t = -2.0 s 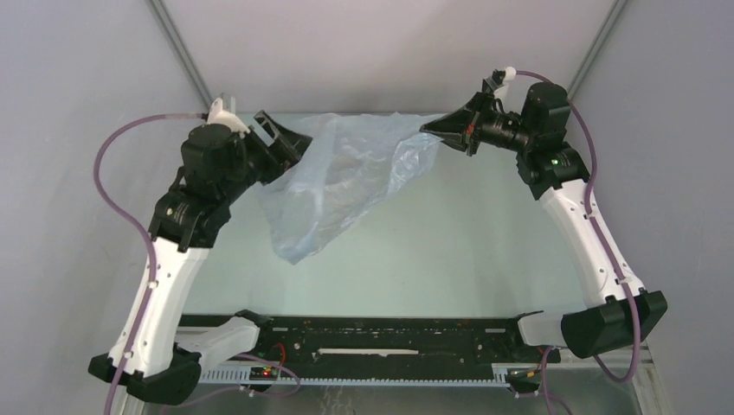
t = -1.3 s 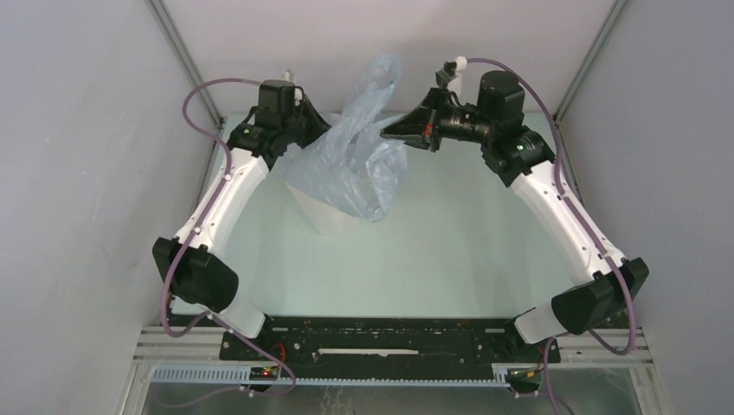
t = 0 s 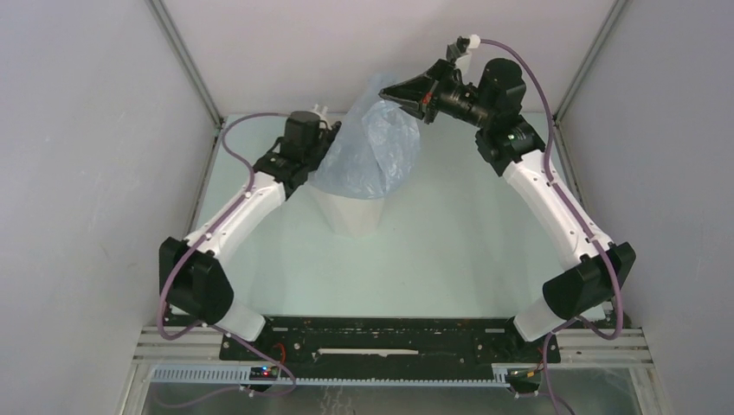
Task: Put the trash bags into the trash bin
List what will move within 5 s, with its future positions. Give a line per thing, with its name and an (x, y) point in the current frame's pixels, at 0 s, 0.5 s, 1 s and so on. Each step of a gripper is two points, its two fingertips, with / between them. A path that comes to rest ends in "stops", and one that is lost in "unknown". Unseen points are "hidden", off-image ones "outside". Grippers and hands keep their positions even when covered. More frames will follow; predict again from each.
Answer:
translucent blue trash bag: (366, 144) (367, 141) (363, 137) (347, 136) (347, 135) (345, 140) (348, 137) (353, 136) (354, 135) (354, 135) (348, 136)
robot's left gripper: (367, 163)/(375, 156) (330, 142)/(353, 128) (295, 154)/(317, 151) (295, 163)/(322, 155) (294, 136)/(297, 135) (325, 107)/(325, 107) (313, 111)/(313, 111) stops
robot's right gripper: (382, 92)/(382, 92) (390, 83)/(390, 83) (381, 75)/(381, 75) (330, 71)/(330, 71) (346, 83)/(346, 83) (364, 105)/(364, 105) (368, 124)/(370, 125) (397, 125)/(414, 143) (416, 129)/(431, 137) (413, 147)/(424, 143) (361, 153)/(374, 149)

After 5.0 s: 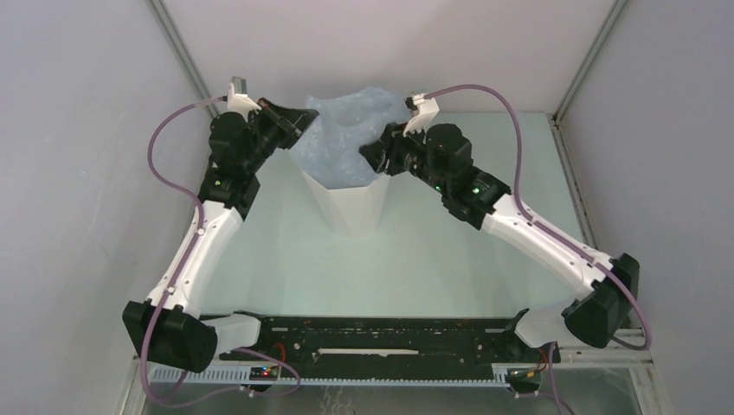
translucent blue trash bag: (347, 136) (347, 139) (352, 136) (355, 138) (351, 143) (351, 153) (349, 156) (349, 137) (348, 140) (352, 142) (357, 144)
robot's left gripper: (315, 111)/(315, 111) (326, 121)/(326, 121) (319, 120)/(319, 120) (327, 134)/(327, 134) (328, 151)/(328, 151) (328, 158)/(328, 158) (327, 161)/(327, 161) (312, 165)/(329, 160) (272, 114)/(301, 104) (332, 96)/(361, 90) (346, 81)/(370, 78)
robot's right gripper: (361, 148)/(373, 145) (358, 149)/(374, 146) (392, 129)/(426, 129) (373, 91)/(403, 102) (337, 102)/(374, 99) (315, 102)/(355, 88) (329, 104)/(329, 104) (375, 130)/(375, 130) (375, 171)/(375, 171) (391, 169)/(391, 169) (399, 170)/(399, 170)

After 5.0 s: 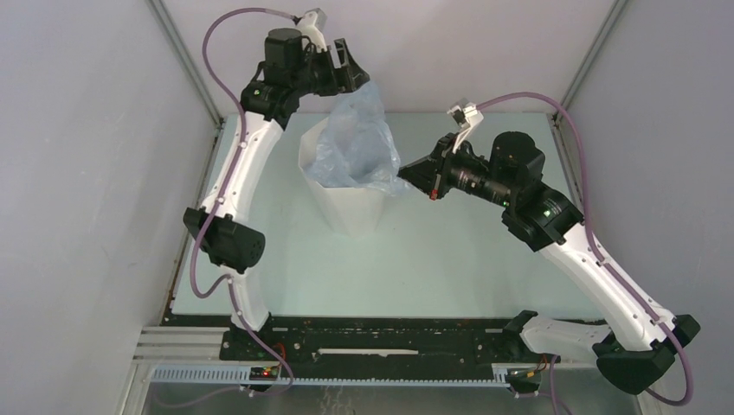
translucent blue trash bag: (357, 143) (358, 146) (346, 133) (344, 137) (343, 140) (342, 136) (345, 125) (345, 128) (349, 130) (354, 131) (350, 135)
robot's left gripper: (345, 80)/(369, 77) (359, 97)/(364, 96) (298, 72)/(298, 72) (295, 99)/(295, 99) (290, 101)/(290, 101) (292, 101)/(292, 101) (311, 60)/(311, 60) (267, 108)/(288, 89) (302, 185)/(311, 179) (329, 162)/(331, 161) (313, 168)/(333, 163)
robot's right gripper: (398, 170)/(398, 170) (402, 168)/(402, 168) (416, 148)/(416, 148) (420, 151)/(440, 158) (417, 161)/(438, 157) (389, 161)/(421, 161) (392, 131)/(392, 131) (393, 124)/(393, 124) (393, 124)/(393, 124) (388, 127)/(388, 127) (382, 135)/(382, 135)

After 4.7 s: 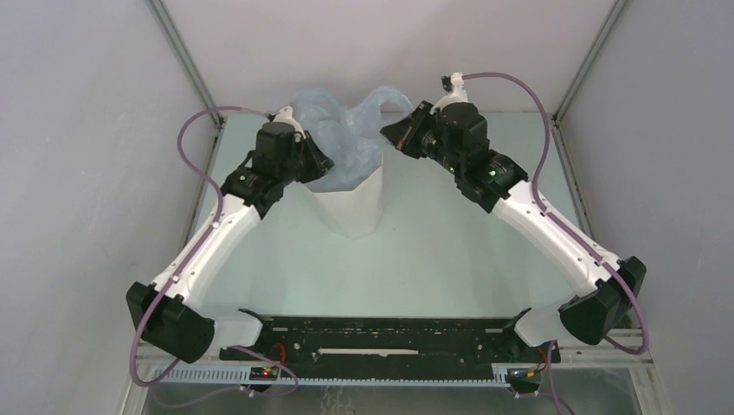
translucent blue trash bag: (347, 135) (351, 134) (352, 134) (352, 133) (343, 137) (340, 141) (339, 146) (345, 154) (351, 160) stops
white trash bin: (343, 179) (349, 173) (350, 172) stops
robot's left gripper: (330, 164)/(332, 163) (295, 146)/(321, 138) (294, 110)/(324, 99) (316, 110)/(322, 109) (278, 142)/(278, 142) (291, 167)/(291, 167) (287, 183)/(287, 183) (302, 191)/(302, 191) (265, 189)/(290, 173) (255, 167)/(283, 150) (260, 168)/(284, 153)
robot's right gripper: (384, 130)/(384, 130) (382, 135)/(382, 135) (378, 139)/(378, 139) (380, 138)/(380, 138) (397, 153)/(397, 153) (396, 174)/(407, 178) (406, 181)/(406, 181) (402, 183)/(409, 184) (416, 186)/(435, 181) (398, 168)/(419, 172) (396, 180)/(408, 188)

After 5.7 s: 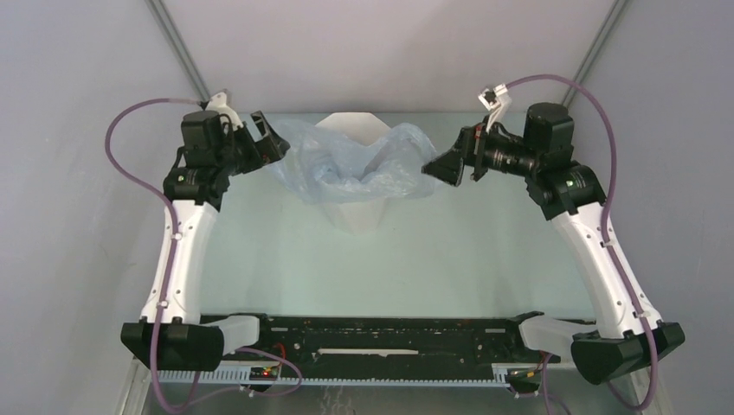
translucent blue trash bag: (353, 163) (353, 162) (351, 151) (352, 150) (353, 155) (354, 156) (355, 156) (354, 157) (371, 155) (383, 154) (382, 155)
white trash bin: (354, 171) (354, 171) (354, 171) (353, 171) (353, 171) (353, 171) (353, 171) (354, 171) (371, 168) (381, 167) (381, 167)
robot's left gripper: (257, 156)/(286, 144) (265, 149)/(284, 142) (272, 141)/(281, 136) (288, 143)/(290, 141) (289, 173)/(293, 171) (259, 175)/(282, 156) (290, 193)/(300, 175) (313, 206)/(314, 205) (346, 211)/(346, 211) (357, 216)/(358, 216) (358, 217)/(358, 216)
robot's right gripper: (422, 168)/(440, 157) (397, 128)/(408, 121) (411, 103)/(411, 103) (412, 119)/(412, 119) (410, 154)/(411, 155) (431, 139)/(447, 154) (416, 166)/(423, 178) (407, 190)/(407, 190) (420, 190)/(429, 195) (456, 125)/(484, 129) (374, 129)/(390, 125)

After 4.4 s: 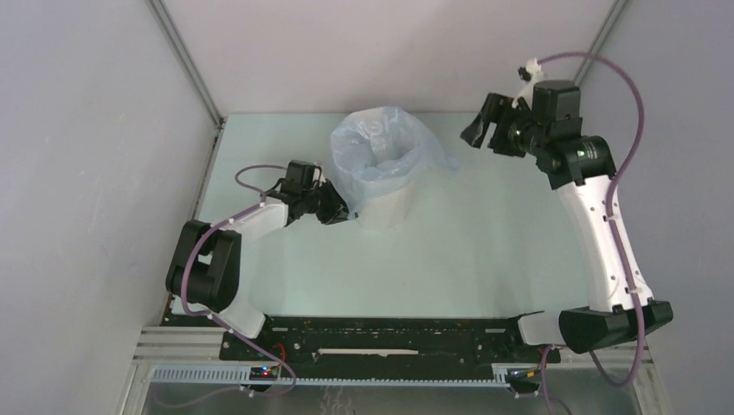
translucent blue trash bag: (383, 154) (382, 155) (380, 157) (378, 158) (376, 157) (375, 157) (361, 153) stops
white trash bin: (381, 167) (381, 167) (381, 167) (380, 167) (380, 167) (380, 167) (368, 163) stops
robot's left gripper: (356, 216)/(357, 215) (358, 217)/(358, 216) (357, 219)/(357, 219) (353, 227)/(354, 227) (355, 219)/(355, 219) (354, 222)/(354, 221) (354, 222)/(354, 222) (353, 222)/(354, 222) (351, 224)/(352, 224) (351, 226)/(352, 225) (343, 228)/(349, 225)
robot's right gripper: (462, 136)/(489, 141) (378, 120)/(397, 116) (366, 146)/(378, 142) (357, 145)/(378, 140) (364, 160)/(380, 156) (360, 156)/(385, 151) (339, 155)/(362, 149) (359, 157)/(384, 149) (356, 166)/(380, 159) (347, 128)/(375, 121) (403, 80)/(433, 80)

